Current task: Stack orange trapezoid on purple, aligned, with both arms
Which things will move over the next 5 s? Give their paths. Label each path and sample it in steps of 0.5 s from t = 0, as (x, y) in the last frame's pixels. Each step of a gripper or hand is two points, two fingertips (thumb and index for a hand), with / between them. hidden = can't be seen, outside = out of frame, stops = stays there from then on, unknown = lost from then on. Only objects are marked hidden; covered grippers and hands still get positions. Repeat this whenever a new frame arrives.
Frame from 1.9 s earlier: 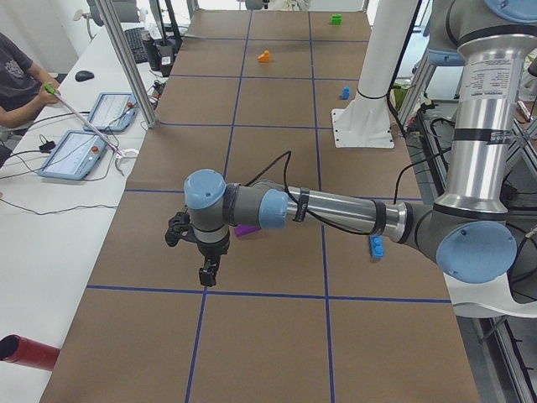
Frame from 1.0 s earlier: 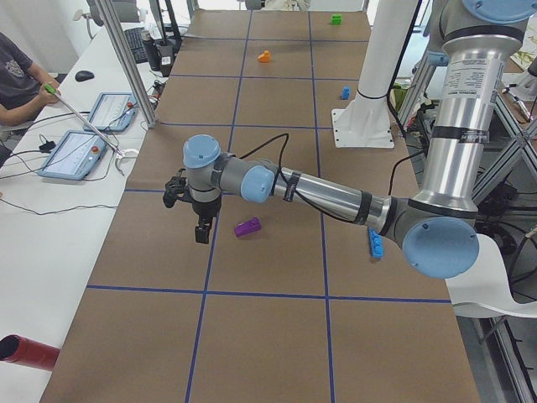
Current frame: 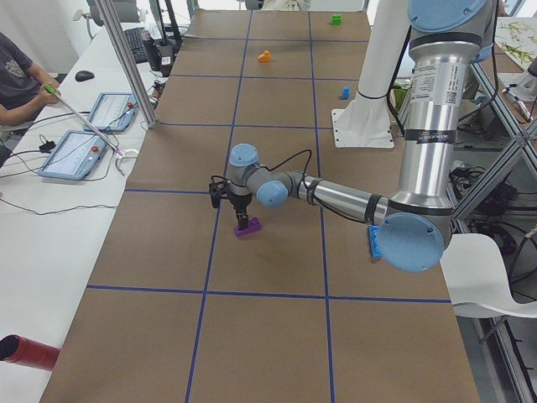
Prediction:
purple trapezoid block: (248, 228) (248, 222) (248, 217) (249, 207) (253, 162) (253, 132) (249, 128) (244, 125) stops
robot's left gripper: (241, 229)/(237, 210) (250, 235)/(246, 217) (252, 234)/(249, 222) (252, 211)/(250, 204) (255, 160)/(255, 154) (253, 128)/(256, 123) (243, 116)/(247, 112) (242, 123)/(246, 120) (239, 125)/(247, 118) (230, 115)/(242, 105) (229, 106)/(241, 95)
robot's right gripper: (260, 8)/(261, 2) (260, 8)/(261, 2) (260, 8)/(261, 2) (260, 8)/(261, 2) (259, 8)/(261, 2) (259, 8)/(260, 2) (258, 8)/(260, 3) (258, 8)/(259, 3) (258, 8)/(259, 2) (258, 10)/(259, 5) (260, 32)/(262, 25)

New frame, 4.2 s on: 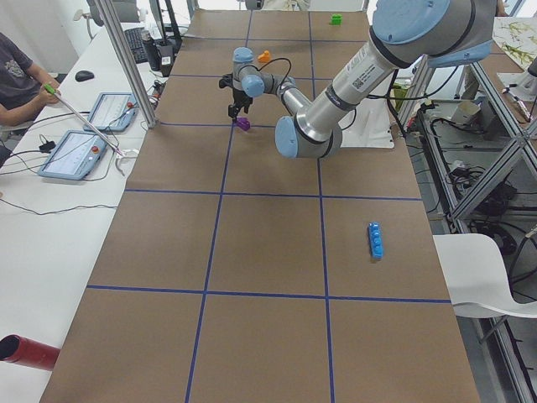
orange trapezoid block: (264, 57) hidden hidden hidden hidden hidden hidden hidden hidden hidden (238, 107)
hand on the right: (53, 87)/(60, 93) (53, 87)/(60, 93) (53, 87)/(60, 93) (53, 87)/(60, 93) (53, 87)/(60, 93) (53, 87)/(60, 93) (53, 87)/(60, 93) (53, 87)/(60, 93) (53, 87)/(60, 93) (38, 75)/(43, 78) (14, 54)/(13, 52)
robot's left gripper: (236, 122)/(246, 114) (229, 111)/(241, 100) (229, 104)/(241, 93) (229, 104)/(241, 93) (229, 105)/(241, 94) (229, 105)/(241, 94) (230, 104)/(242, 93) (228, 114)/(240, 103) (222, 143)/(237, 132) (218, 176)/(234, 163) (215, 207)/(233, 192)
robot's right gripper: (258, 7)/(259, 2) (259, 18)/(260, 12) (261, 41)/(264, 34) (262, 53)/(264, 45) (263, 59)/(265, 51) (264, 61)/(266, 53) (265, 60)/(265, 57) (255, 58)/(255, 56) (240, 65)/(243, 63) (231, 85)/(235, 82) (231, 105)/(236, 102)

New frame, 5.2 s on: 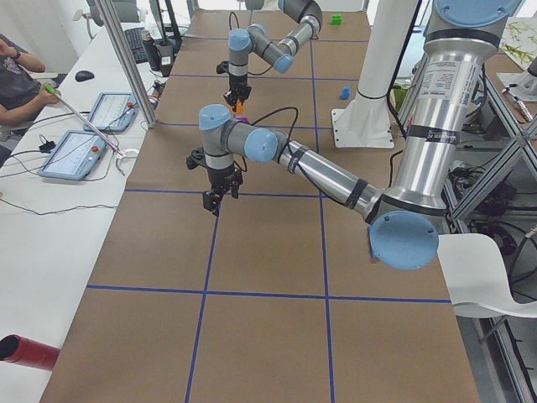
hand on the right: (3, 44)/(0, 40) (2, 45)/(0, 41) (6, 50)/(5, 47) (24, 64)/(26, 65) (41, 79)/(46, 82) (53, 88)/(60, 94) stops

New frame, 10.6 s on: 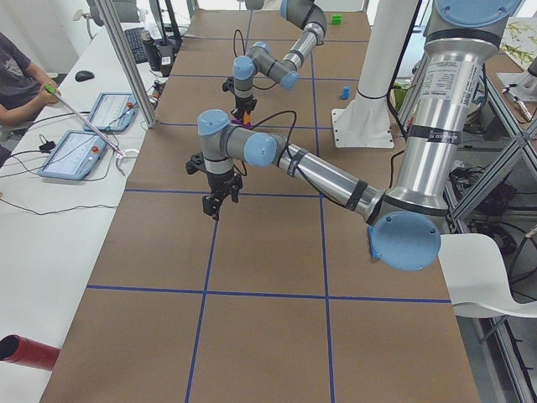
robot's left gripper: (217, 219)/(235, 203) (216, 218)/(234, 202) (216, 218)/(234, 202) (214, 218)/(232, 202) (208, 230)/(227, 212) (201, 286)/(222, 262) (208, 323)/(227, 295) (209, 304)/(225, 275) (219, 298)/(234, 270) stops
robot's right gripper: (241, 121)/(246, 118) (236, 121)/(247, 114) (231, 107)/(245, 99) (238, 71)/(249, 62) (244, 39)/(248, 29) (256, 13)/(254, 5) (264, 7)/outside (269, 9)/(268, 2) stops

